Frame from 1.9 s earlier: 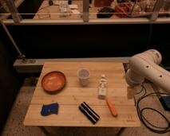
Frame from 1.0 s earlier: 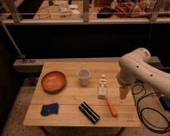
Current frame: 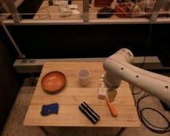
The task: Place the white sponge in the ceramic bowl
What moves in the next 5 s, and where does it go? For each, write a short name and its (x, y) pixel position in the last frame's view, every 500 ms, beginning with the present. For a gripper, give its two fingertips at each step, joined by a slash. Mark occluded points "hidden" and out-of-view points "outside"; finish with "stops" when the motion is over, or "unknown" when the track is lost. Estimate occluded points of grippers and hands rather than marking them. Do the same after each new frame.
robot's right gripper: (112, 101)/(106, 82) (105, 103)/(98, 83) (99, 104)/(92, 84) (94, 105)/(87, 86) (88, 105)/(80, 86) (83, 106)/(74, 87) (79, 106)/(69, 88) (74, 105)/(65, 88) (69, 106)/(60, 90) (67, 107)/(57, 91) (65, 109)/(55, 93)

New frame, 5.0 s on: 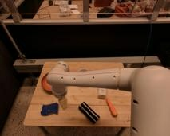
robot's right gripper: (65, 109)/(55, 93) (63, 111)/(53, 96) (62, 113)/(52, 98) (62, 115)/(52, 100) (62, 115)/(52, 101) (61, 115)/(51, 101) (60, 116)/(50, 102) (60, 117)/(49, 103) (59, 118)/(48, 104) (58, 118)/(48, 105) (58, 119)/(47, 106)

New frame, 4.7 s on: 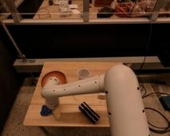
blue sponge: (50, 109) (50, 110) (49, 110) (50, 110) (51, 112) (52, 112) (52, 112) (53, 109) (53, 104) (53, 101) (53, 99)
robot's right gripper: (58, 119)/(47, 106) (57, 119)/(47, 106) (57, 118)/(47, 107) (56, 118)/(48, 108) (55, 117)/(48, 109) (54, 114)/(50, 110) (52, 112)/(52, 111) (53, 109)/(52, 109) (53, 105)/(52, 104) (54, 103)/(51, 100) (54, 100)/(52, 98)

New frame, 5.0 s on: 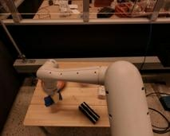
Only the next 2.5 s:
blue sponge: (53, 99) (54, 97) (54, 94) (55, 92) (55, 90) (56, 87)
robot's right gripper: (54, 100)/(52, 98) (54, 97)/(53, 96) (54, 95)/(53, 94) (55, 92)/(55, 91) (56, 89)/(56, 88) (56, 88)/(55, 87)

